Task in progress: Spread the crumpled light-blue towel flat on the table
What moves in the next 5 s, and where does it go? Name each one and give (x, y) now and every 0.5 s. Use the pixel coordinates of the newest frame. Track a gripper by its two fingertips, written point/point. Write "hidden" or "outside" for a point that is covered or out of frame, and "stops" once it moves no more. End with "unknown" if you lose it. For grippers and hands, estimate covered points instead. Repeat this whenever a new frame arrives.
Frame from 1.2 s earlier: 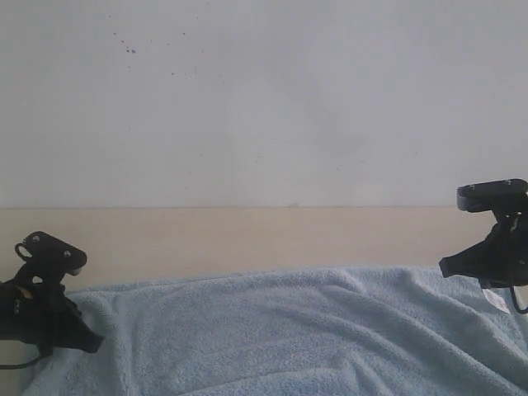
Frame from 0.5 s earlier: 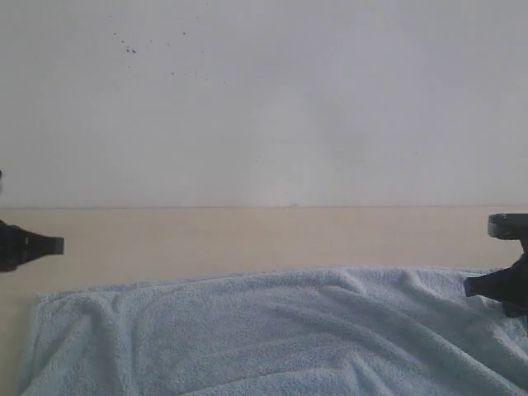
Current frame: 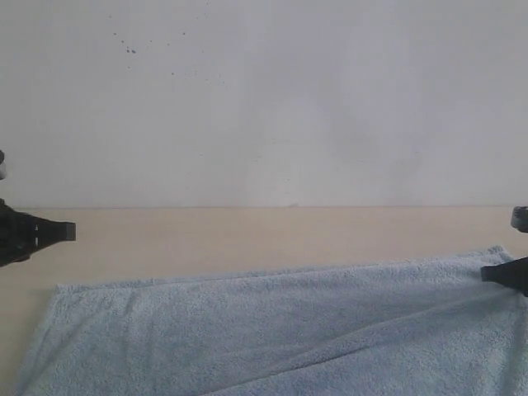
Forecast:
left gripper: (74, 233)/(74, 229) (114, 249)/(115, 245) (112, 264)/(113, 259) (110, 275)/(112, 270) (111, 271)/(112, 266) (112, 266)/(113, 262) (112, 263)/(114, 258) (112, 263)/(114, 259) (111, 266)/(113, 261) (74, 225)/(75, 218) outside
right gripper: (483, 276)/(483, 271) (503, 251)/(504, 246) outside outside outside outside (526, 323)/(525, 316) outside outside outside outside

